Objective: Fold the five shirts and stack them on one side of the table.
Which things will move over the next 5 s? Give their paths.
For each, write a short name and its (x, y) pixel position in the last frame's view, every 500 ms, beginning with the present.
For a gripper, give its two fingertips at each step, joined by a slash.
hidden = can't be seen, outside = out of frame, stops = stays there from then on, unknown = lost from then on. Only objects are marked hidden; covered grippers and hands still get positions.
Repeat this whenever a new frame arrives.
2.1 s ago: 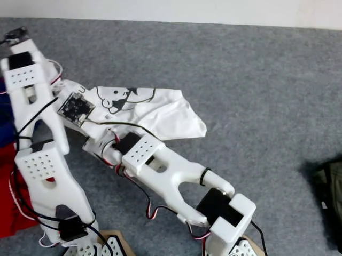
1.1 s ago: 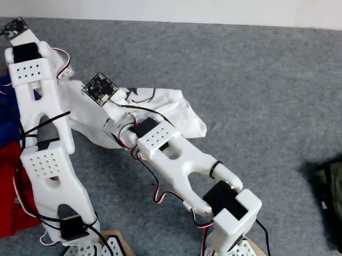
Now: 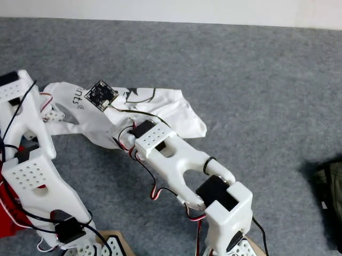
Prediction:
white printed T-shirt: (124, 114) (124, 112) (124, 111) (126, 111) (128, 111) (130, 111) (132, 111) (133, 111) (130, 110) (126, 109) (126, 109)
left gripper: (78, 124)/(48, 130) (77, 122)/(55, 128) (76, 119)/(62, 124) (77, 111)/(71, 114) (86, 102)/(81, 105) (96, 93)/(91, 97) (105, 85)/(100, 89) (113, 77)/(102, 85) (117, 65)/(83, 88) (91, 95)/(62, 108) (85, 114)/(58, 120)
right gripper: (115, 127)/(120, 123) (115, 127)/(120, 123) (115, 127)/(120, 123) (115, 127)/(120, 123) (115, 127)/(120, 123) (115, 127)/(120, 123) (115, 127)/(120, 123) (115, 127)/(120, 123) (118, 125)/(122, 121) (134, 116)/(139, 112) (158, 119)/(163, 116)

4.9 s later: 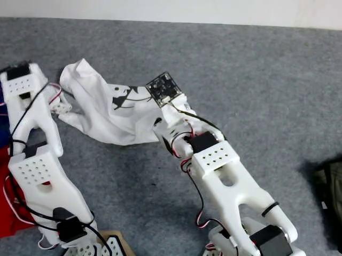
white printed T-shirt: (126, 109) (126, 109) (126, 109) (126, 109) (126, 109) (126, 109) (126, 109) (124, 110) (119, 111) (113, 112) (112, 113)
left gripper: (85, 114)/(58, 119) (84, 116)/(60, 121) (77, 116)/(55, 121) (71, 116)/(50, 121) (72, 117)/(56, 121) (74, 118)/(64, 121) (74, 119)/(68, 122) (66, 126)/(61, 127) (54, 135)/(50, 135) (43, 144)/(39, 143) (47, 141)/(31, 144)
right gripper: (158, 119)/(163, 116) (158, 119)/(163, 116) (157, 118)/(163, 115) (157, 117)/(163, 114) (157, 117)/(163, 115) (158, 119)/(163, 116) (158, 119)/(163, 116) (158, 119)/(163, 116) (158, 119)/(163, 116) (158, 119)/(163, 116) (156, 120)/(171, 110)

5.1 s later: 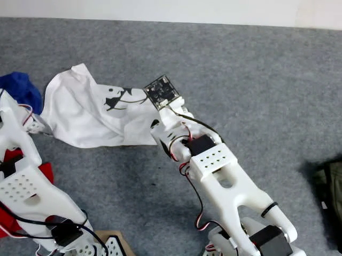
left gripper: (53, 135)/(28, 143) (28, 117)/(2, 131) (52, 103)/(29, 116) (76, 88)/(56, 101) (95, 78)/(79, 88) (94, 82)/(87, 86) (88, 85)/(83, 87) (70, 88)/(66, 91) (56, 98)/(52, 101) (52, 113)/(42, 113) (57, 120)/(37, 119)
right gripper: (154, 121)/(174, 108) (154, 121)/(174, 108) (166, 117)/(181, 108) (177, 112)/(189, 107) (186, 109)/(194, 107) (184, 110)/(192, 108) (180, 114)/(187, 112) stops

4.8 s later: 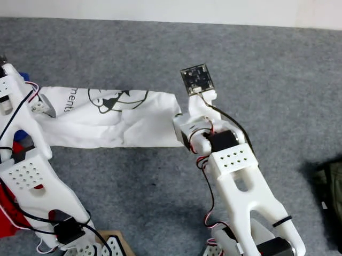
left gripper: (56, 118)/(37, 117) (58, 124)/(37, 121) (51, 128)/(34, 124) (36, 125)/(28, 122) (34, 120)/(26, 118) (41, 130)/(31, 127) (47, 139)/(34, 135) (49, 141)/(28, 143) (54, 138)/(32, 143) (59, 134)/(44, 137) (64, 129)/(58, 132)

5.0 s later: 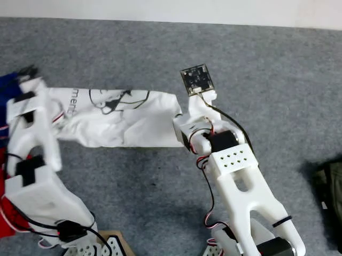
white printed T-shirt: (114, 117) (132, 114) (150, 111) (143, 112) (135, 111) (134, 111) (134, 112) (136, 113) (147, 116) (151, 117) (151, 117)
left gripper: (64, 129)/(58, 132) (106, 112)/(100, 114) (148, 95)/(143, 95) (121, 90)/(115, 90) (101, 97)/(96, 97) (100, 99)/(95, 99) (101, 99)/(95, 99) (102, 100)/(97, 100) (147, 105)/(141, 103) (156, 103)/(144, 105) (140, 96)/(120, 107)
right gripper: (178, 115)/(185, 112) (183, 113)/(189, 111) (187, 112)/(193, 110) (174, 119)/(181, 115) (139, 139)/(149, 130) (132, 140)/(142, 132) (130, 124)/(136, 120) (139, 101)/(144, 98) (187, 99)/(193, 96) (193, 103)/(203, 99) (173, 112)/(187, 104)

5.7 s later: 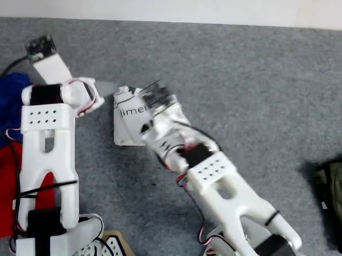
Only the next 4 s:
left gripper: (118, 87)/(85, 109) (114, 110)/(93, 125) (107, 121)/(97, 128) (112, 122)/(105, 126) (120, 121)/(115, 124) (120, 120)/(115, 123) (125, 119)/(120, 122) stops
right gripper: (144, 125)/(164, 110) (129, 149)/(145, 134) (136, 142)/(144, 135) (148, 117)/(154, 114) (159, 90)/(165, 88) (173, 97)/(180, 94) (177, 125)/(186, 120) (185, 134)/(193, 130) (184, 124)/(192, 121)

